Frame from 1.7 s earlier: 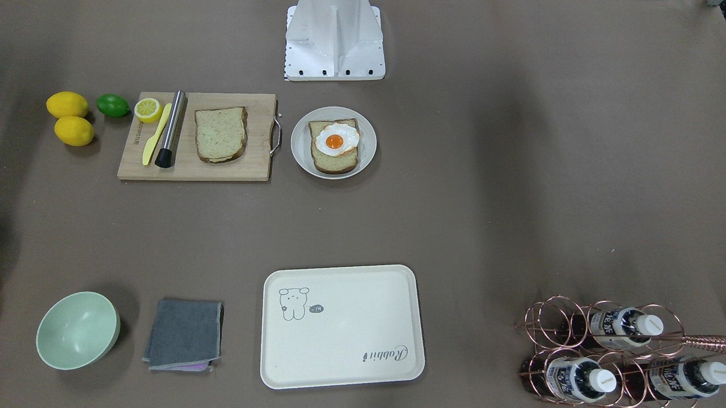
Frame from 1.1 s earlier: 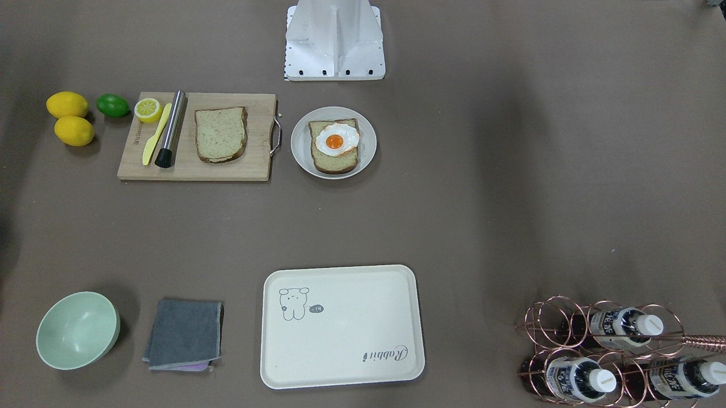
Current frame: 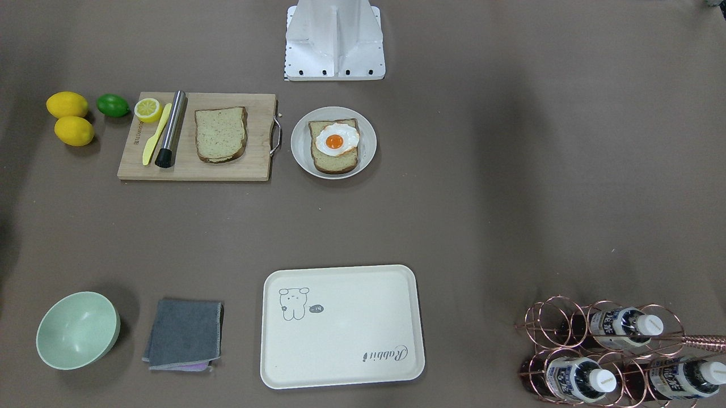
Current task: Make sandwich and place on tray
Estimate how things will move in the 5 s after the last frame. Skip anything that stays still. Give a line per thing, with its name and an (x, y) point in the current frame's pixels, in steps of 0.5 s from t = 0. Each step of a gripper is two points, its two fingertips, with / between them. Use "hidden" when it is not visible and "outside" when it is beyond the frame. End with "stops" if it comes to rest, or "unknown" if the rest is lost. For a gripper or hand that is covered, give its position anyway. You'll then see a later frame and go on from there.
robot's left gripper: outside outside outside outside outside outside outside outside outside (714, 172)/(674, 156) (655, 179)/(620, 164)
robot's right gripper: outside outside outside outside outside outside outside outside outside (46, 159)/outside (165, 162)/(124, 172)

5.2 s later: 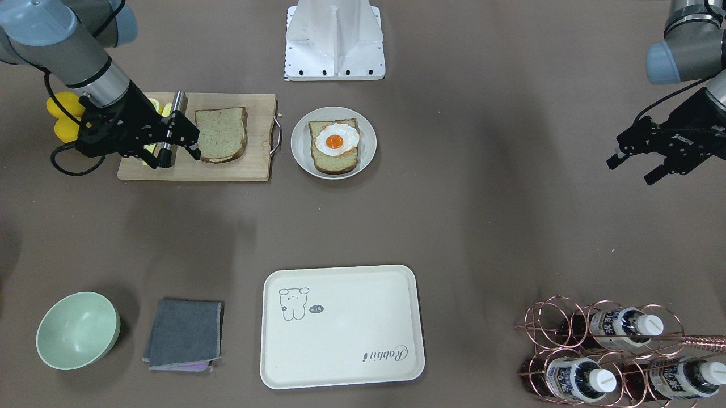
plain bread slice: (221, 134) (221, 134) (221, 134) (221, 134) (221, 134) (221, 134) (224, 134) (228, 135) (235, 134) (251, 126) (273, 123)
robot's right gripper: (197, 158)/(157, 166) (226, 138)/(189, 144) (221, 132)/(186, 137) (217, 134)/(190, 137) (219, 132)/(193, 135) (218, 133)/(193, 136) (216, 136)/(193, 138) (210, 140)/(201, 141) (212, 135)/(209, 135) (221, 125)/(219, 125) (259, 118)/(258, 119)

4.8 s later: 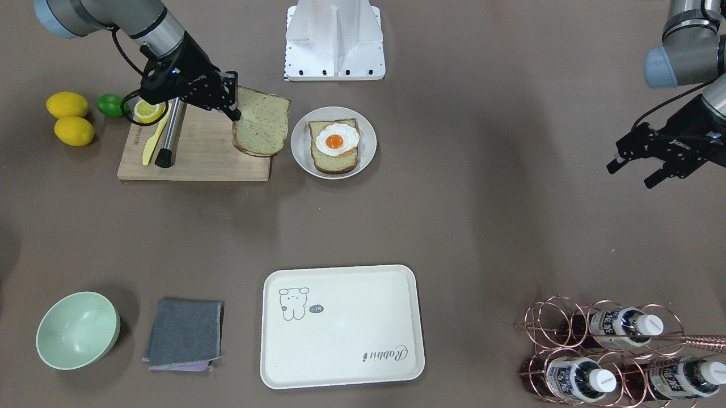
plain bread slice: (260, 121) (289, 124) (318, 128) (331, 131) stops
robot's left gripper: (645, 185)/(610, 171) (646, 185)/(611, 172) (648, 186)/(612, 173) (648, 187)/(613, 174) (648, 188)/(613, 175) (648, 188)/(613, 176) (646, 188)/(611, 175) (598, 183)/(565, 170) (526, 175)/(495, 162) (465, 156)/(435, 144) (408, 139)/(387, 130)
robot's right gripper: (238, 119)/(237, 120) (284, 118)/(283, 118) (306, 124)/(305, 124) (312, 128)/(311, 128) (313, 129)/(312, 129) (317, 129)/(307, 133) (325, 120)/(296, 131) (296, 133)/(264, 142) (237, 150)/(204, 157) (201, 159)/(167, 167) (193, 165)/(159, 173)

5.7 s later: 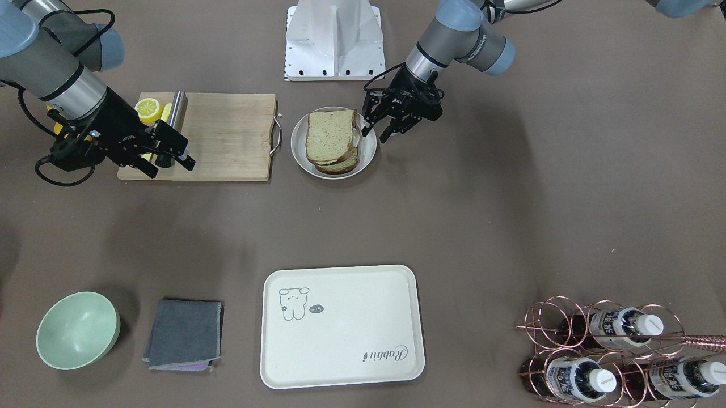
plain bread slice: (330, 136) (330, 136) (328, 141) (324, 147) (323, 161) (324, 209) (332, 253) (339, 297) (344, 326) (340, 323) (339, 322)
round white plate: (334, 143) (334, 143) (331, 145) (327, 147) (326, 159) (324, 204) (331, 247) (338, 291) (342, 320) stops
bread slice with fried egg: (335, 145) (335, 145) (332, 148) (328, 152) (327, 164) (326, 210) (333, 253) (340, 296) (344, 324) stops
robot's left gripper: (382, 141)/(365, 135) (382, 146)/(366, 141) (374, 149)/(372, 148) (372, 147)/(371, 147) (372, 161)/(371, 161) (373, 195)/(372, 195) (378, 248)/(377, 249) (383, 285)/(383, 286) (384, 292)/(383, 293) (383, 289)/(378, 291) (405, 283)/(374, 297)

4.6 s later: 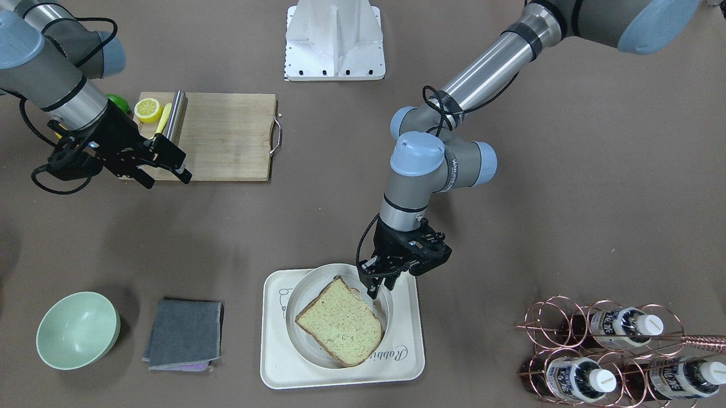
robot's left gripper: (386, 288)/(375, 294) (411, 281)/(378, 295) (462, 247)/(425, 256) (586, 211)/(538, 216) outside/(693, 194) outside outside outside outside outside outside
robot's right gripper: (188, 181)/(154, 186) (188, 181)/(154, 186) (174, 184)/(140, 189) (109, 200)/(66, 203) outside outside outside outside outside stops

